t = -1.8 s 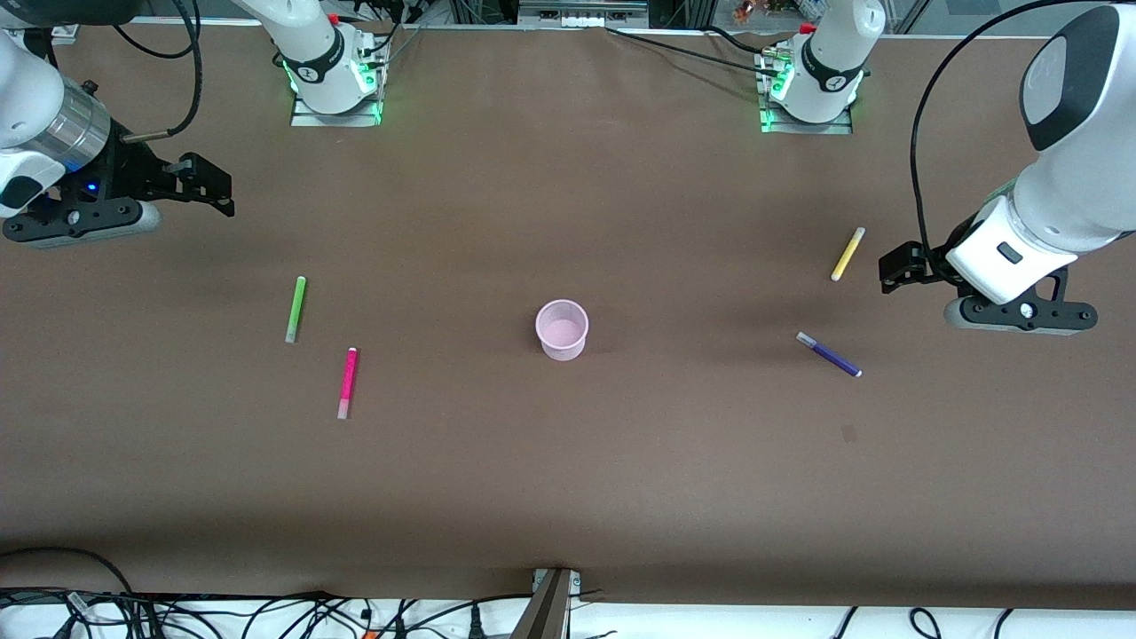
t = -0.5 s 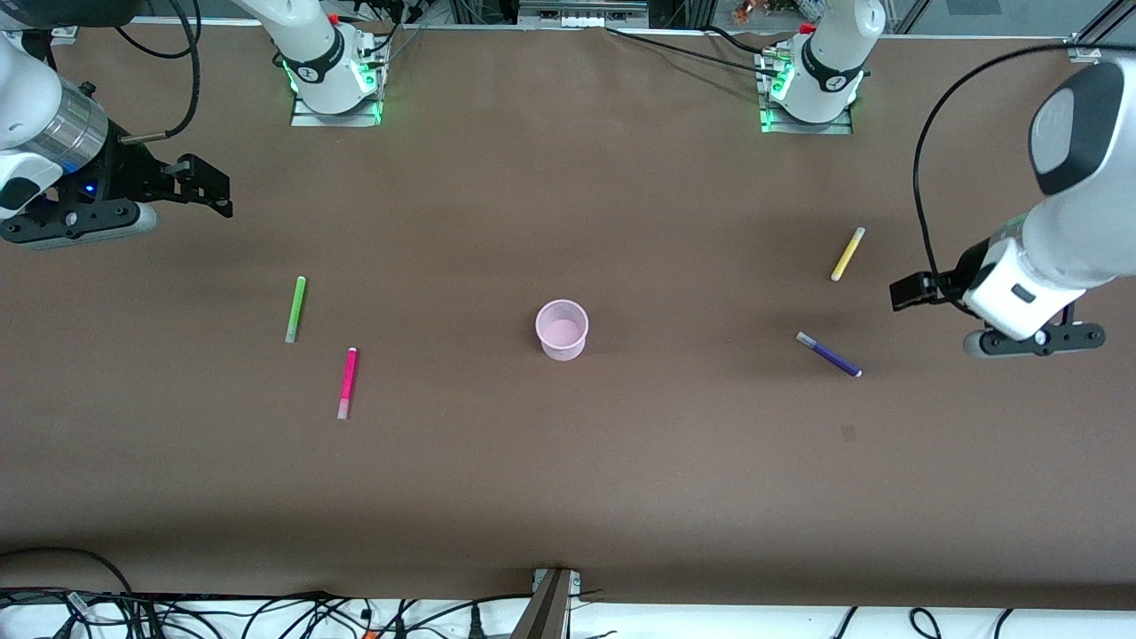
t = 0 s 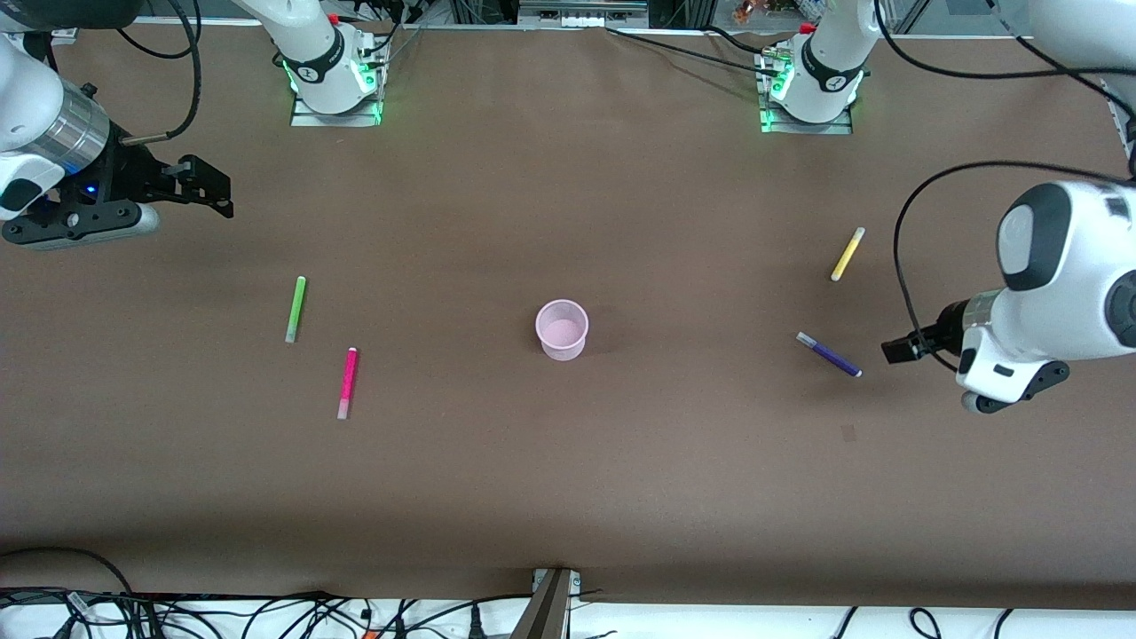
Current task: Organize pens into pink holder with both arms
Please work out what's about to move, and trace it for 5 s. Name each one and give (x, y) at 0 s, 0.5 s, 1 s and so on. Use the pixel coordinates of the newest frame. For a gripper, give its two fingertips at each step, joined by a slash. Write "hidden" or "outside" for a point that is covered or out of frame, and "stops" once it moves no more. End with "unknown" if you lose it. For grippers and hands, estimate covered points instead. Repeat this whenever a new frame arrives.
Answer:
purple pen: (829, 355) (829, 355) (829, 355) (829, 355) (822, 362) (797, 372) (718, 368) (633, 351) (599, 345) (584, 338) (573, 331)
pink pen: (348, 383) (348, 383) (348, 383) (348, 383) (348, 383) (348, 383) (348, 383) (348, 383) (343, 385) (350, 375) (362, 360)
robot's left gripper: (886, 348)/(937, 325) (857, 374)/(890, 340) (834, 377)/(861, 346) (826, 373)/(841, 355) (828, 368)/(833, 362) (807, 388)/(812, 382) (720, 381)/(726, 373) (625, 358)/(631, 350) (603, 357)/(609, 350) (584, 343)/(591, 337) (580, 345)/(589, 337)
robot's right gripper: (159, 224)/(227, 213) (179, 234)/(244, 224) (255, 299)/(309, 296) (318, 337)/(363, 338) (334, 343)/(371, 344) (339, 347)/(366, 349) (340, 350)/(358, 351) (338, 353)/(356, 355) (342, 356)/(350, 357) (351, 348)/(359, 349) (367, 322)/(375, 324)

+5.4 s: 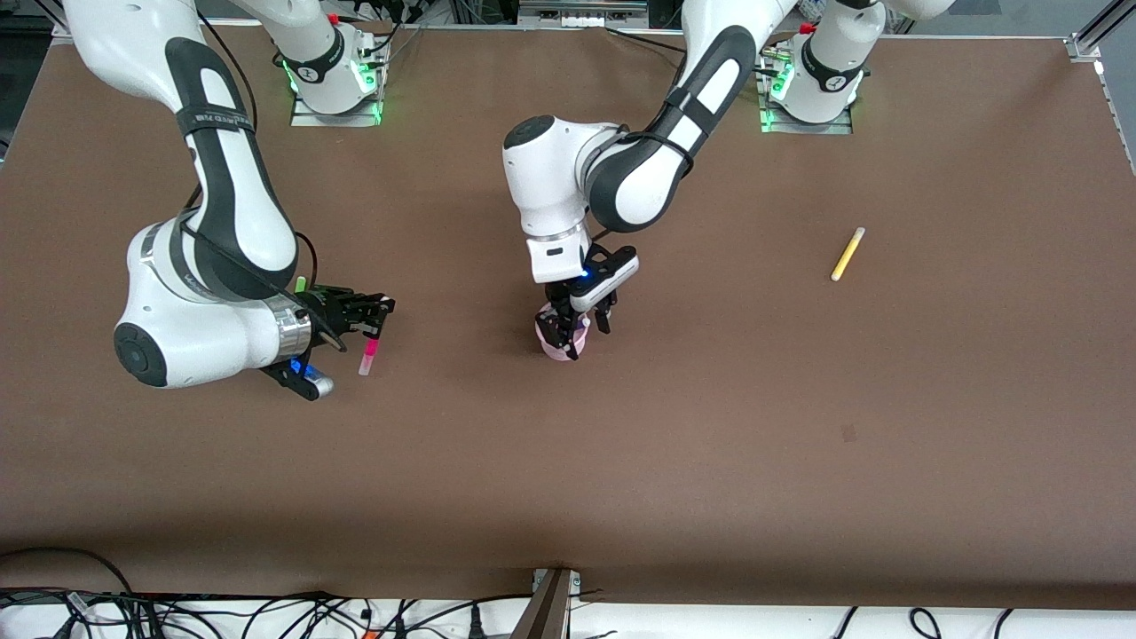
pink pen: (373, 343) (411, 323) (507, 297) (573, 282) (570, 294) (567, 309) (563, 318) stops
robot's left gripper: (573, 357)/(601, 333) (611, 370)/(652, 334) (737, 349)/(788, 311) (871, 328)/(933, 308) (941, 306)/(1009, 305) (927, 312)/(994, 318) stops
robot's right gripper: (383, 300)/(391, 305) (426, 285)/(433, 292) (525, 254)/(532, 260) (588, 228)/(596, 232) (577, 250)/(586, 252) (574, 267)/(582, 269) (568, 281)/(581, 285) (556, 281)/(600, 293) (468, 330)/(515, 344) (307, 302)/(364, 305) (226, 245)/(290, 242)

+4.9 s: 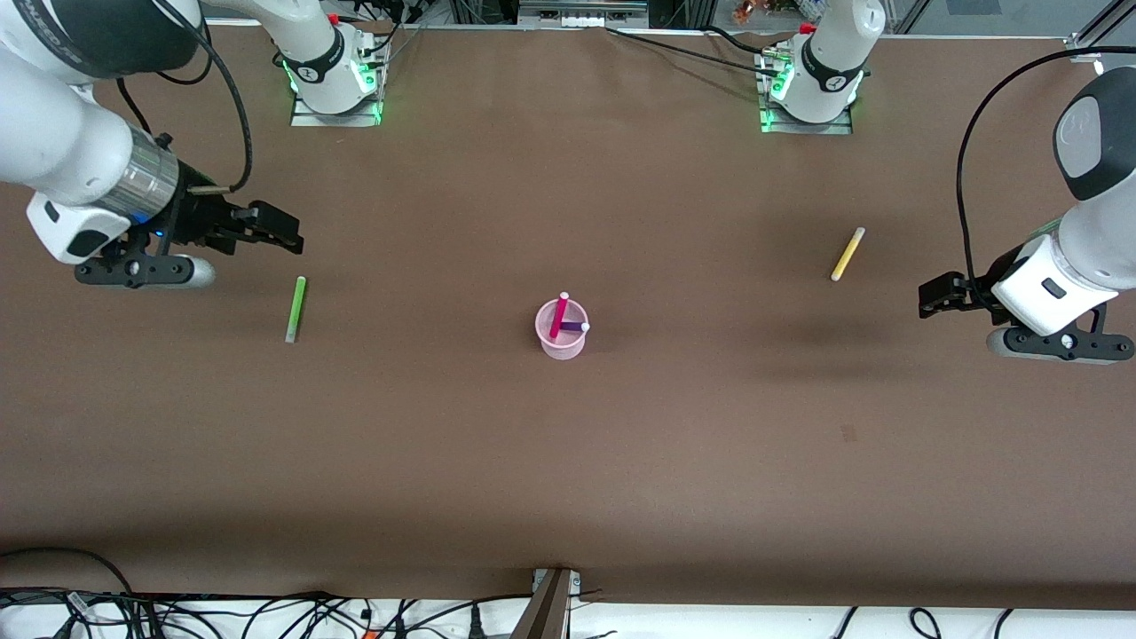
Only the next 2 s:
robot's right gripper: (236, 249)/(298, 248) (224, 245)/(290, 240) (181, 238)/(248, 232) (142, 204)/(210, 200) (137, 195)/(208, 191)

